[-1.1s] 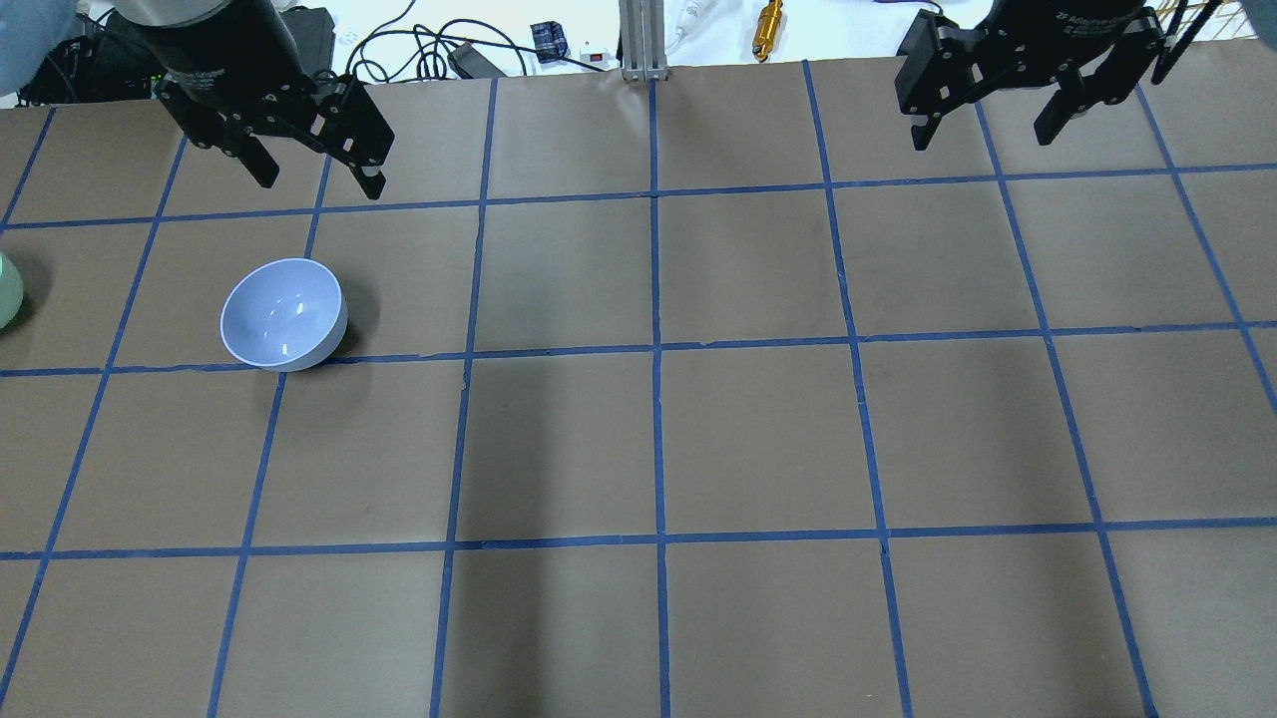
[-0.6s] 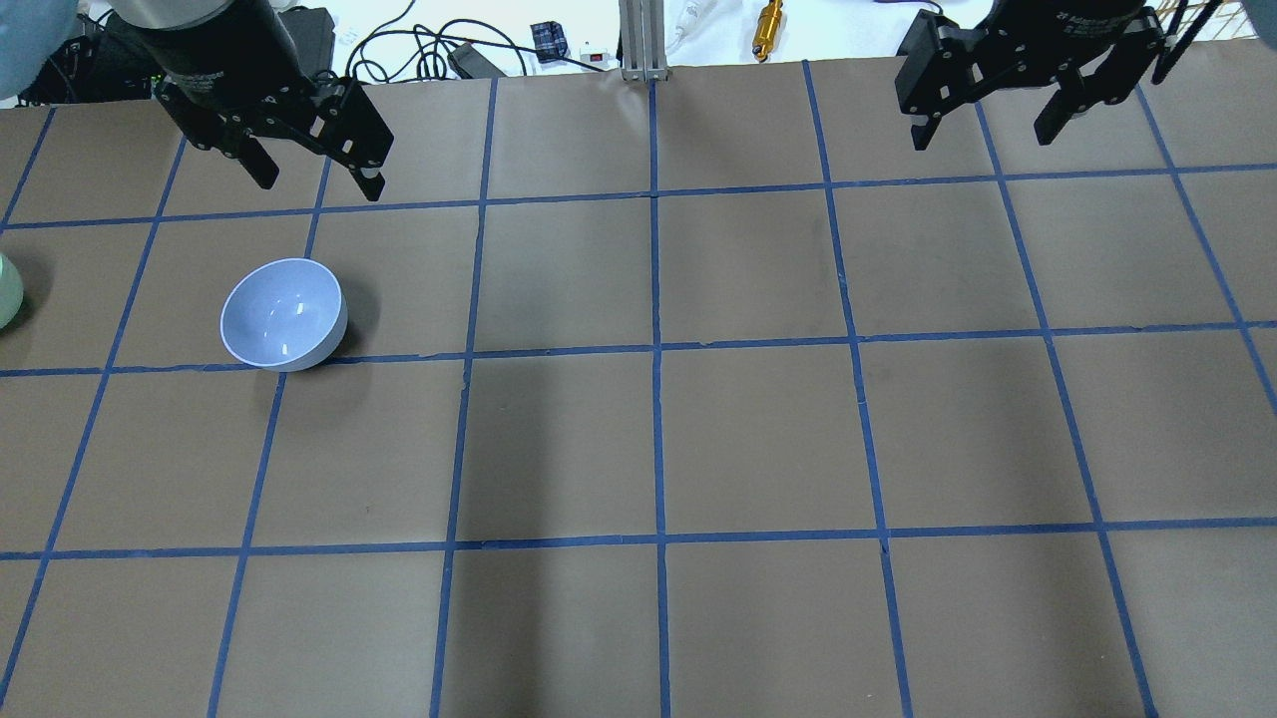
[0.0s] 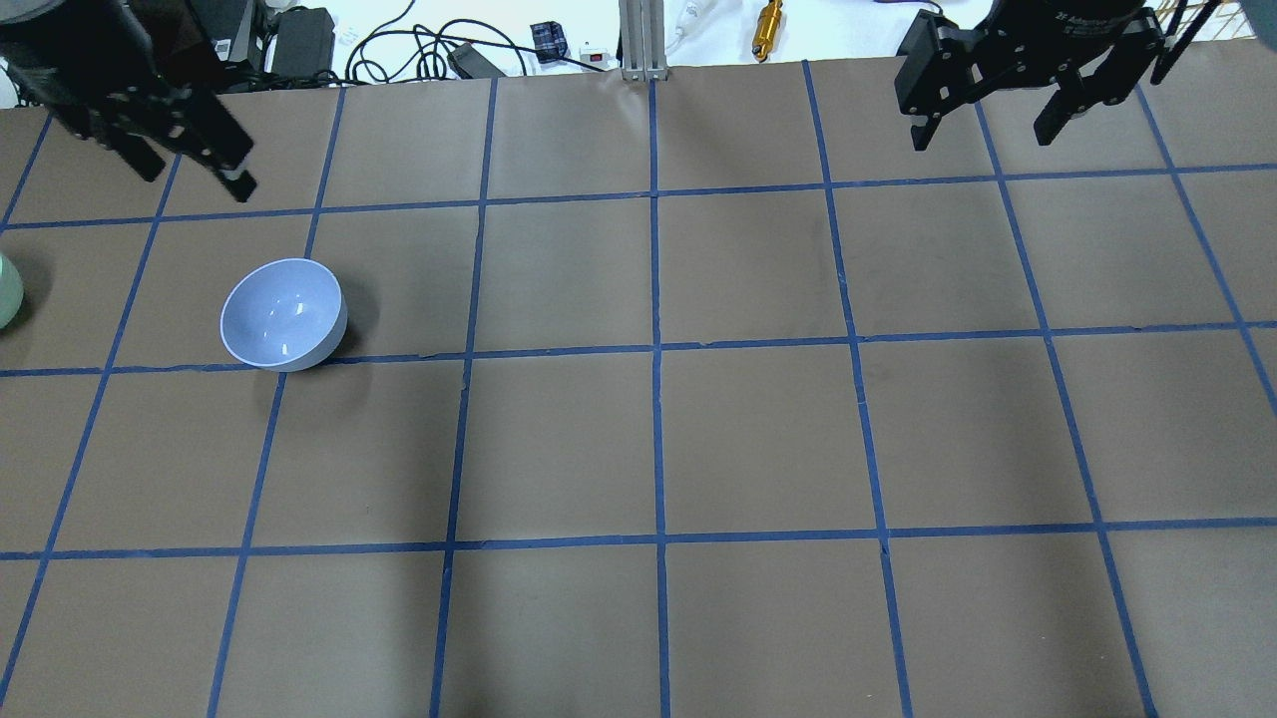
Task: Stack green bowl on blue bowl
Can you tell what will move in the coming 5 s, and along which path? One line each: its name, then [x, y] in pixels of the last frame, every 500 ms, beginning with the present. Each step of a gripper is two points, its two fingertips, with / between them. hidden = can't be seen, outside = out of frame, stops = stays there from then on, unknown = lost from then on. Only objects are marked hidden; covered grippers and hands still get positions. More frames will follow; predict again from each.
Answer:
green bowl: [2, 291] [2, 291] [2, 291] [2, 291] [2, 291] hidden hidden hidden hidden hidden [158, 253]
robot's left gripper: [131, 177]/[215, 199] outside outside outside outside outside outside outside outside [92, 290]/[92, 293] [236, 296]/[237, 298]

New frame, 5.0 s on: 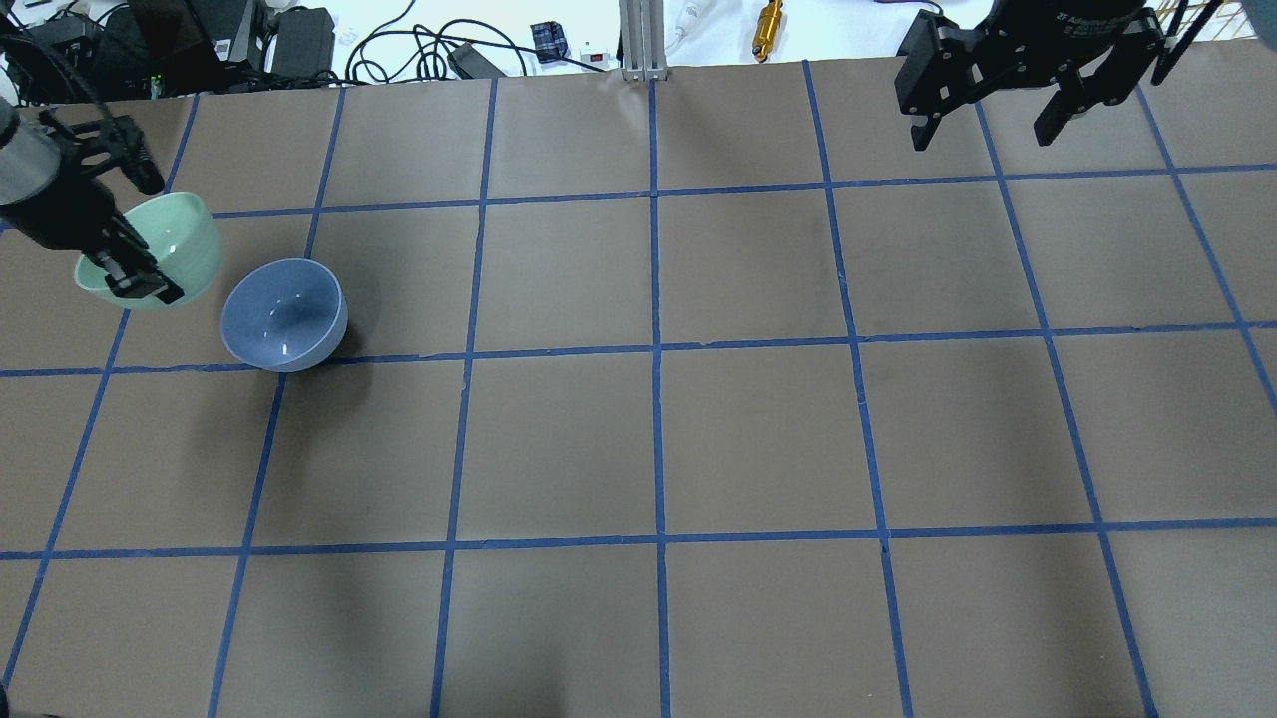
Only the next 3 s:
green bowl: [152, 251] [240, 280] [260, 295] [273, 311] stops
robot's left gripper: [232, 295]/[233, 297] [270, 319]/[271, 322] [264, 309]/[276, 338] [181, 246]/[222, 291] [235, 234]/[319, 258] [322, 236]/[422, 240] [322, 205]/[422, 209]

